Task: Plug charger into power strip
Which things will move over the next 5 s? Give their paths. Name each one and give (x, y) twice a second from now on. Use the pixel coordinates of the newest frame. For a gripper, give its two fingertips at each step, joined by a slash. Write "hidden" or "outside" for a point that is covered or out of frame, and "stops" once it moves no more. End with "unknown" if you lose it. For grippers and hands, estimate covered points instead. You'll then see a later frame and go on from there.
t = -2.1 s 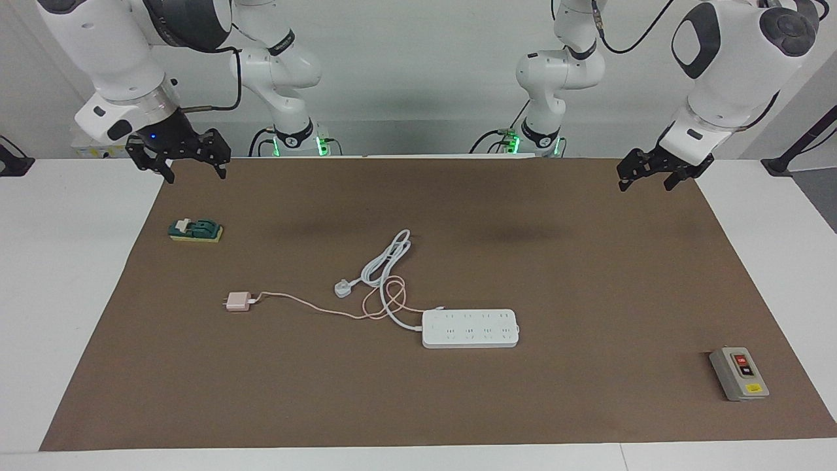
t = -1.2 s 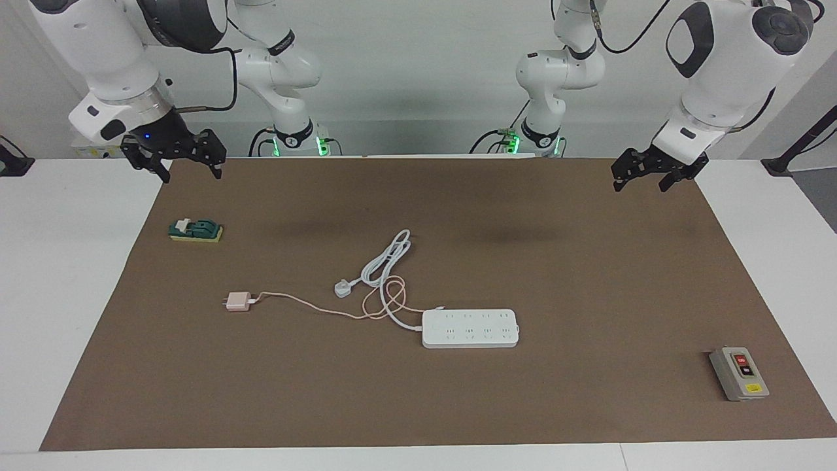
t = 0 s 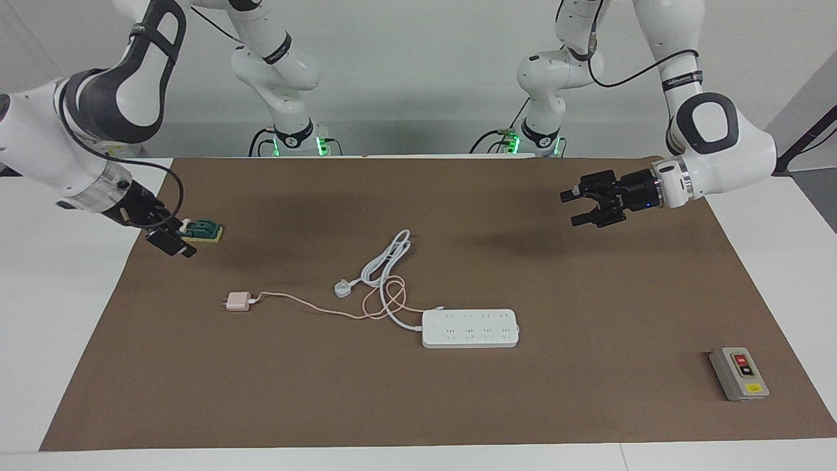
pink charger with cable: (238, 301) (238, 301) (238, 301) (238, 301) (238, 301) (239, 300) (243, 297) (268, 283) (317, 262) (376, 243) (428, 231)
robot's left gripper: (564, 198)/(575, 220) (553, 216)/(554, 239) (541, 223)/(539, 246) (538, 225)/(536, 247) (528, 220)/(526, 242) (530, 221)/(528, 244) (532, 224)/(530, 247) (531, 224)/(529, 247) (531, 224)/(527, 248) (505, 219)/(501, 243) (470, 219)/(469, 243)
robot's right gripper: (178, 225)/(192, 250) (205, 250)/(206, 281) (221, 269)/(218, 301) (227, 282)/(223, 314) (233, 285)/(228, 317) (238, 288)/(235, 313) (240, 294)/(238, 310) (257, 282)/(257, 300) (322, 250)/(324, 269) (387, 234)/(390, 253) (427, 223)/(430, 242)

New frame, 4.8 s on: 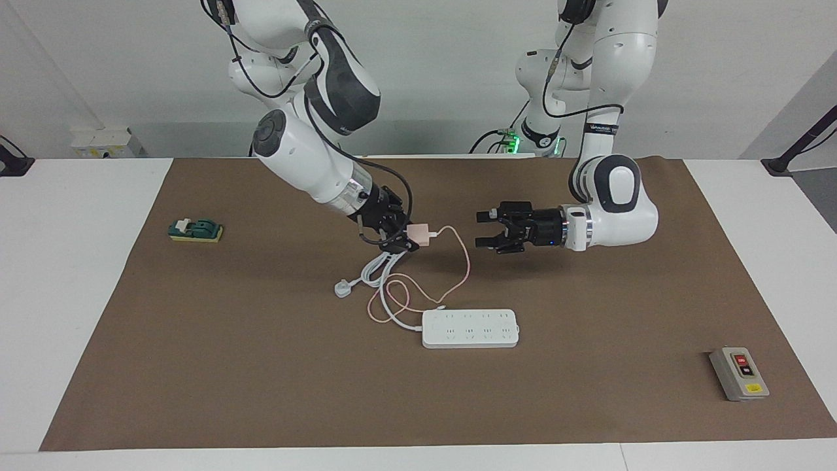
pink charger with cable: (417, 234) (438, 228) (442, 228) (442, 228) (442, 229) (445, 232) (459, 237) (474, 237) (486, 239) (505, 264) (512, 286)
robot's left gripper: (483, 219)/(481, 243) (464, 218)/(463, 242) (455, 215)/(452, 237) (444, 212)/(442, 232) (439, 220)/(438, 227) (440, 222)/(440, 229) (461, 230)/(462, 238) (476, 227)/(482, 235) (483, 233)/(492, 242) (514, 263)/(522, 274) (527, 275)/(532, 286)
robot's right gripper: (409, 229)/(412, 248) (433, 221)/(435, 240) (434, 221)/(437, 239) (434, 221)/(436, 239) (433, 221)/(436, 240) (432, 216)/(434, 244) (429, 212)/(431, 247) (392, 226)/(391, 262) (340, 233)/(345, 266) (294, 234)/(309, 262) (249, 226)/(273, 246)

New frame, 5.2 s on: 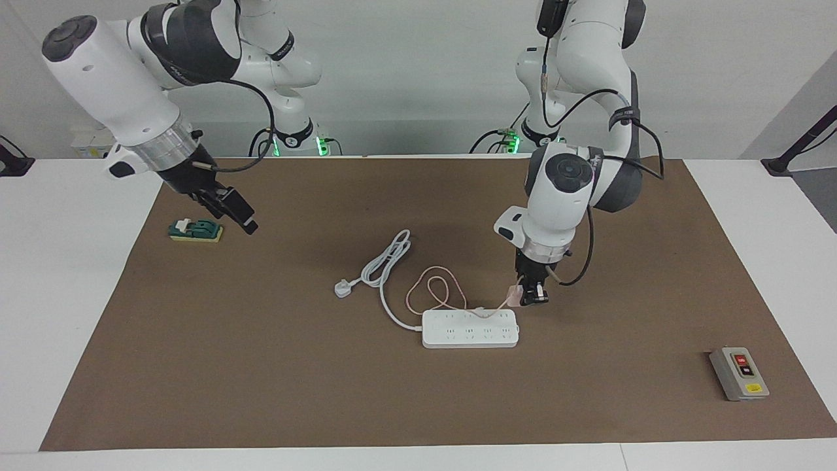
pink charger with cable: (515, 296) (512, 306) (509, 310) stops
robot's left gripper: (522, 290)/(525, 301) (520, 305)/(522, 317) (514, 307)/(517, 319) stops
robot's right gripper: (222, 216)/(252, 230) (184, 208)/(229, 208) (172, 177)/(220, 171) stops

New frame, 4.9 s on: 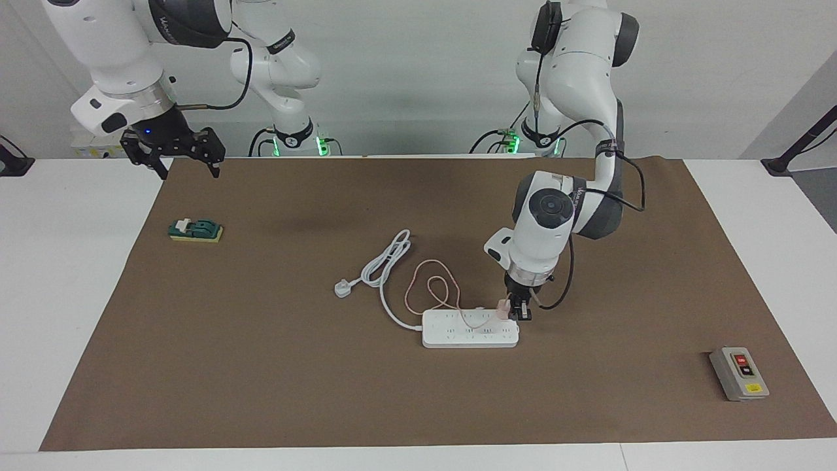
robot's left gripper: (510, 306)/(512, 317) (510, 307)/(512, 318) (510, 307)/(512, 318) (510, 306)/(512, 318) (509, 307)/(512, 319) (510, 308)/(511, 319) (507, 294)/(512, 329) (512, 293)/(518, 329) (537, 252)/(553, 289) (582, 170)/(614, 203) (627, 140)/(673, 152)

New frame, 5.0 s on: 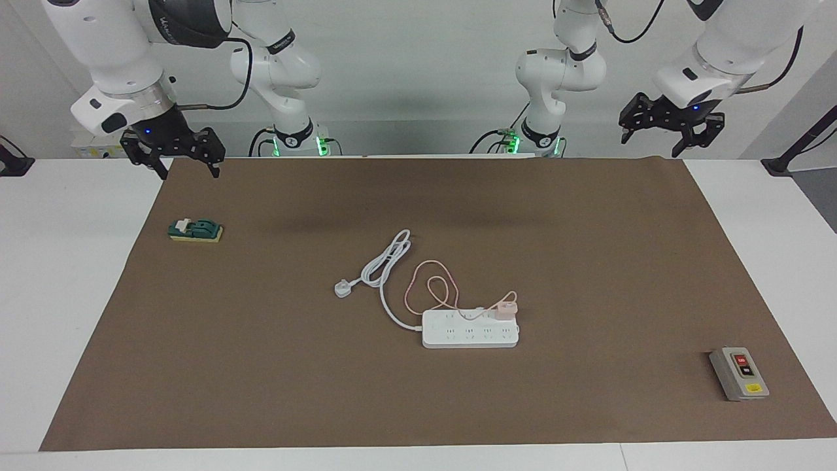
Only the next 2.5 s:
robot's left gripper: (623, 140)/(669, 154) (632, 143)/(678, 149) (638, 146)/(684, 150) (644, 148)/(690, 151) (643, 153)/(689, 156) (644, 155)/(689, 158)

